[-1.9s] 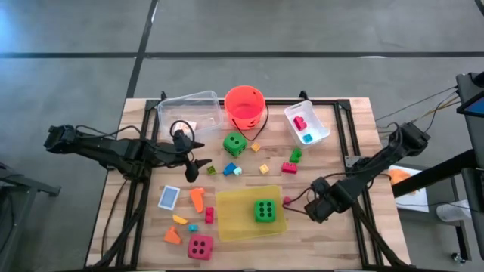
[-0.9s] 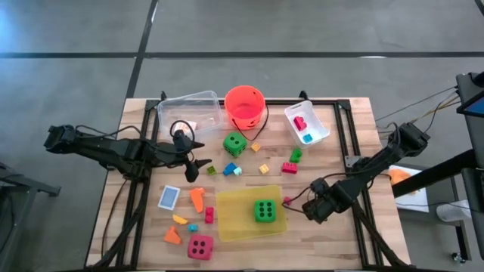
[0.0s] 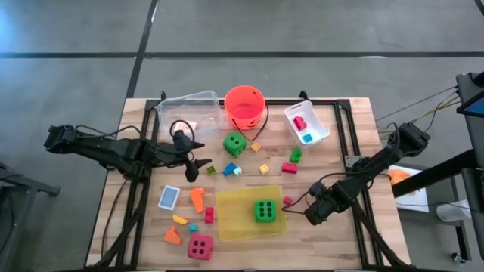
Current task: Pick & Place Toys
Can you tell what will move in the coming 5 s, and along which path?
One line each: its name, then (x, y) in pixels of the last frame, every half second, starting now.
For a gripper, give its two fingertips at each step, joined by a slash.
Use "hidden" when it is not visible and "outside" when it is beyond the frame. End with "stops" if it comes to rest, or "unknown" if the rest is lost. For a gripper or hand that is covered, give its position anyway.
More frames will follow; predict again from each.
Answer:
robot's right gripper: (318, 212)/(325, 207) (321, 211)/(324, 209) (318, 206)/(320, 204) (303, 168)/(306, 166) (301, 130)/(304, 128) (302, 132)/(305, 130) (299, 136)/(302, 134) (299, 139)/(301, 137) (298, 139)/(301, 136) (297, 140)/(305, 132) (292, 137)/(300, 128)

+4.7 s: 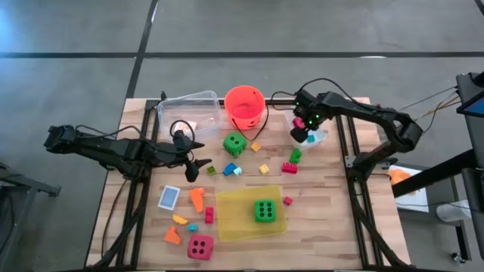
pink foam die: (200, 247) (200, 247) (200, 247) (200, 247) (200, 247) (202, 248) (204, 249) (205, 248) (206, 241) (210, 232) (230, 217)
robot's left gripper: (205, 145)/(211, 160) (206, 146)/(213, 158) (208, 179)/(211, 194) (191, 215)/(202, 220) (186, 240)/(200, 245) (190, 242)/(203, 248) (194, 242)/(205, 248) (199, 241)/(203, 243) (199, 236)/(202, 238) (199, 227)/(202, 229) (227, 211)/(229, 213)
robot's right gripper: (298, 137)/(307, 129) (282, 145)/(288, 134) (266, 170)/(268, 156) (265, 171)/(267, 157) stops

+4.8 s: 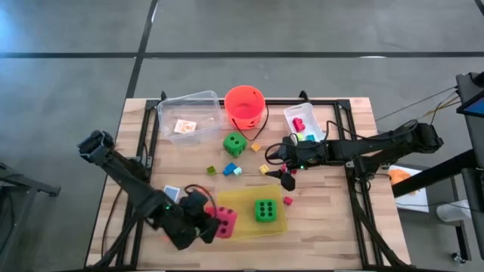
pink foam die: (223, 222) (241, 209) (240, 209) (243, 209) (244, 209) (247, 211) (250, 215) stops
robot's left gripper: (216, 218)/(219, 220) (234, 205)/(237, 207) (233, 204)/(236, 206) (236, 205)/(238, 206) (236, 204)/(239, 205) (239, 210)/(241, 211) (242, 212)/(245, 213) (239, 212)/(247, 215) (235, 210)/(242, 216) (198, 199)/(209, 203) (189, 190)/(200, 192)

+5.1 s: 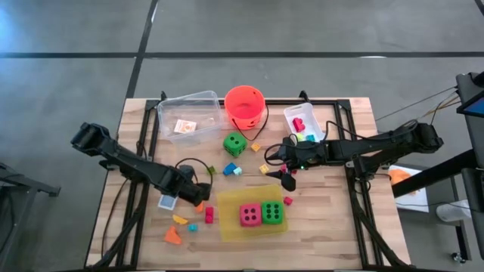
robot's left gripper: (189, 191)/(200, 192) (192, 197)/(203, 196) (188, 197)/(199, 197) (188, 214)/(196, 221) (194, 225)/(197, 232) (193, 229)/(194, 233) (195, 228)/(197, 239) (195, 223)/(196, 234) (194, 223)/(195, 234) (193, 227)/(194, 231) (196, 233)/(197, 237)

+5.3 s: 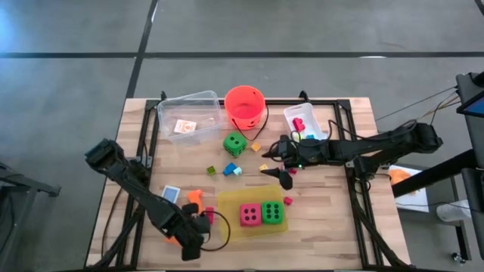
teal toy brick: hidden hidden hidden (243, 179) (256, 176) (262, 175) (264, 176) (266, 177) (265, 174) stops
robot's left gripper: (201, 234)/(201, 238) (211, 214)/(212, 218) (226, 181)/(228, 184) (245, 180)/(246, 183) (256, 173)/(257, 176) (266, 175)/(267, 177) (267, 173)/(267, 175) (270, 178)/(270, 180) (270, 175)/(270, 177) (266, 174)/(267, 176) (266, 173)/(267, 175)
robot's right gripper: (261, 171)/(262, 157) (253, 173)/(253, 157) (254, 180)/(255, 163) (259, 196)/(257, 178) (260, 190)/(262, 172) (259, 183)/(263, 165) (258, 180)/(262, 162) (249, 177)/(252, 166) (250, 179)/(254, 165) (252, 176)/(258, 160) (254, 173)/(257, 165)

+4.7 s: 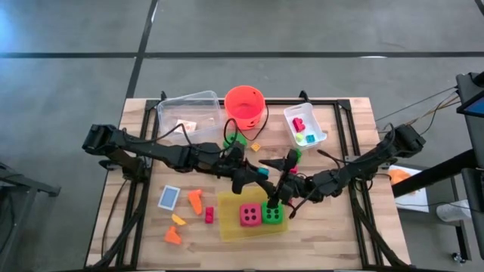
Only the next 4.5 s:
teal toy brick: (263, 172) (263, 173) (262, 174) (267, 166) (282, 146) hidden hidden hidden hidden (305, 131)
robot's left gripper: (266, 174)/(267, 176) (266, 173)/(267, 175) (265, 170)/(268, 178) (256, 192)/(258, 202) (222, 179)/(229, 194) (209, 182)/(215, 198) (201, 176)/(208, 193) stops
robot's right gripper: (252, 176)/(258, 161) (254, 173)/(257, 166) (254, 176)/(257, 169) (258, 169)/(261, 162) (275, 147)/(279, 141) (289, 125)/(294, 122) (295, 124)/(301, 123) (303, 132)/(308, 130) (300, 135)/(306, 135) (299, 136)/(305, 135)

